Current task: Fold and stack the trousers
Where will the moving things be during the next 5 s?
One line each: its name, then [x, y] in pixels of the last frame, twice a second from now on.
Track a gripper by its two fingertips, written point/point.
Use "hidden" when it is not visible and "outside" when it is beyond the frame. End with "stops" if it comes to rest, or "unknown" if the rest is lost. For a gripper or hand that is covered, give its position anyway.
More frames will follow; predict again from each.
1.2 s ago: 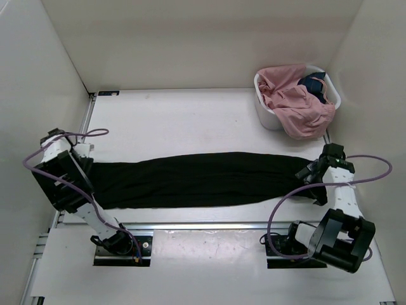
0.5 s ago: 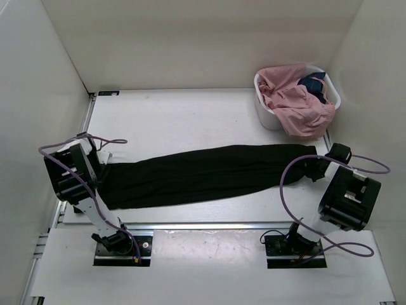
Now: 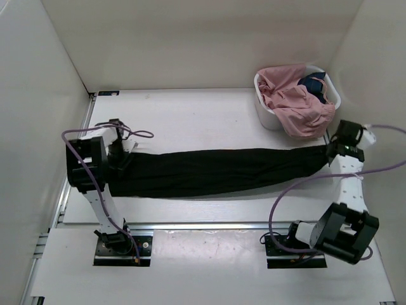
black trousers: [212, 172] [195, 172] [190, 173] [190, 173] [190, 173] [190, 173] [190, 173] [190, 172] [188, 168] [192, 165] [218, 161]
robot's left gripper: [111, 176]/[120, 180] [121, 170]/[131, 174] [121, 169]/[131, 174] [119, 169]/[130, 174] [119, 134]/[135, 143] [168, 155]/[179, 164] [185, 165]/[190, 169] [192, 156]/[193, 156] [188, 146]/[190, 148] [172, 145]/[185, 153] [144, 147]/[159, 154]
robot's right gripper: [329, 155]/[329, 156] [232, 159]/[233, 159] [204, 171]/[207, 170] [178, 174]/[195, 164] [245, 162]/[265, 167] [250, 174]/[265, 184] [248, 176]/[260, 183] [254, 184]/[256, 185] [248, 176]/[257, 184] [250, 176]/[250, 176] [289, 141]/[289, 141]

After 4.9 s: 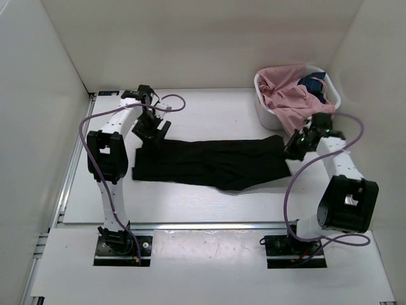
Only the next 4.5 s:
black trousers: [212, 162] [242, 158] [228, 164] [222, 163] [222, 162] [223, 160] [222, 156] stops
robot's left gripper: [146, 142]/[161, 148] [163, 157]/[176, 163] [167, 159]/[180, 162] [160, 154]/[173, 157] [187, 130]/[197, 139] [197, 138]/[197, 138] [186, 135]/[189, 136] [174, 120]/[185, 127] [116, 148]/[134, 154] [92, 177]/[113, 176]
robot's right gripper: [277, 156]/[277, 156] [250, 135]/[250, 135] [208, 153]/[208, 153] [186, 153]/[200, 151] [236, 162]/[256, 167] [246, 186]/[258, 191] [248, 178]/[256, 183] [252, 171]/[265, 175] [289, 160]/[309, 170] [298, 148]/[319, 159]

